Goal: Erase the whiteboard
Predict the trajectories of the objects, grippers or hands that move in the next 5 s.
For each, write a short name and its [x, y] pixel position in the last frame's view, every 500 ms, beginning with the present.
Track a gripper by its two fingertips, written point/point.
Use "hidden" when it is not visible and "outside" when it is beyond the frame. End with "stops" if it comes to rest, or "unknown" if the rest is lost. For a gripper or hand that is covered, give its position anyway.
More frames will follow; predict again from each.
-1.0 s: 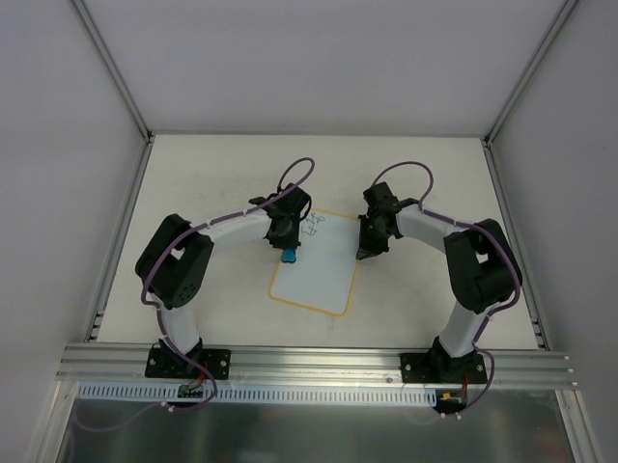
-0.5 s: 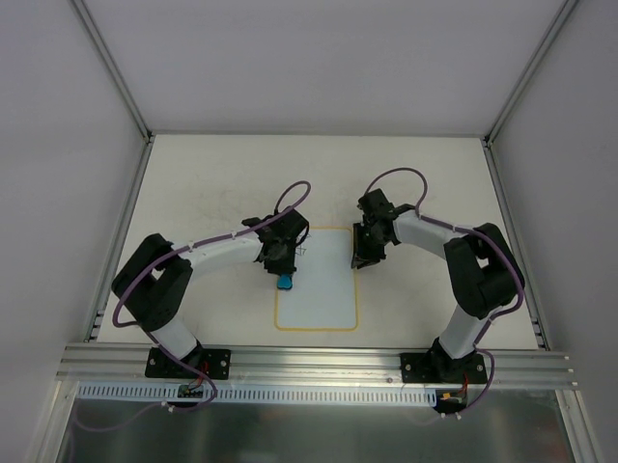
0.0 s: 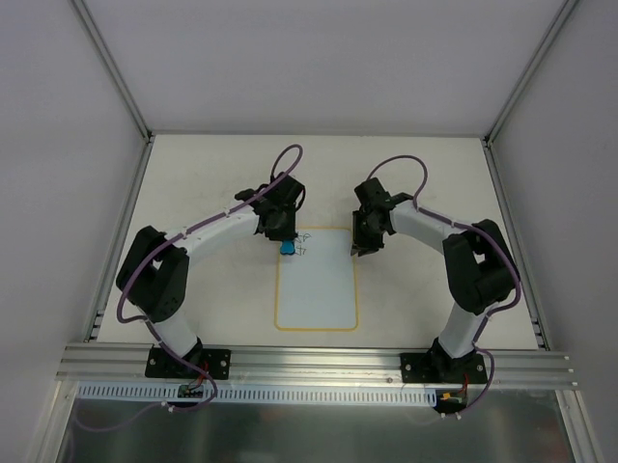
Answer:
blue eraser: [288, 244] [283, 245] [304, 243] [300, 247] [271, 251] [297, 234] [313, 238] [283, 238] [277, 245] [315, 254] [294, 257]
robot's left gripper: [288, 239]/[291, 239] [283, 240]/[286, 240] [303, 236]/[307, 236] [302, 244]/[305, 244] [268, 248]/[272, 247] [295, 222]/[298, 222] [316, 235]/[319, 236] [280, 234]/[283, 234] [272, 240]/[276, 241] [320, 246]/[323, 247] [311, 259]/[314, 259]

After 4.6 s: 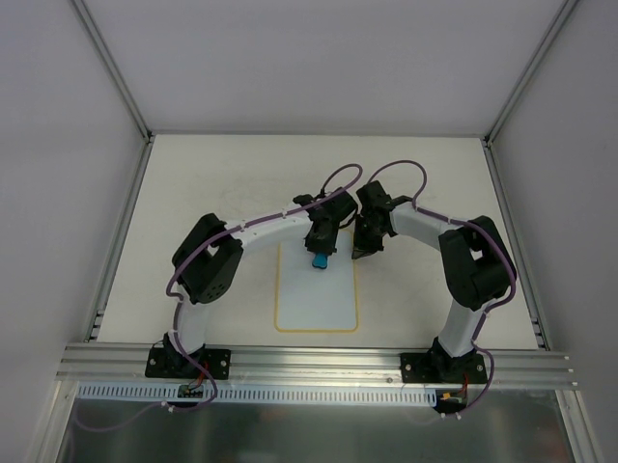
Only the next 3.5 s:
blue eraser: [321, 258] [287, 257] [258, 255] [248, 250] stops
robot's left gripper: [321, 252]/[324, 253] [303, 259]/[306, 259] [257, 250]/[260, 250] [247, 249]/[253, 248] [235, 240]/[268, 236] [211, 179]/[249, 175] [121, 145]/[172, 137] [98, 149]/[152, 139]
robot's right gripper: [355, 256]/[355, 256] [355, 256]/[355, 256] [355, 256]/[355, 256] [353, 256]/[357, 257] [350, 248]/[380, 251] [418, 166]/[453, 177] [488, 140]/[537, 150] [501, 152]/[554, 162]

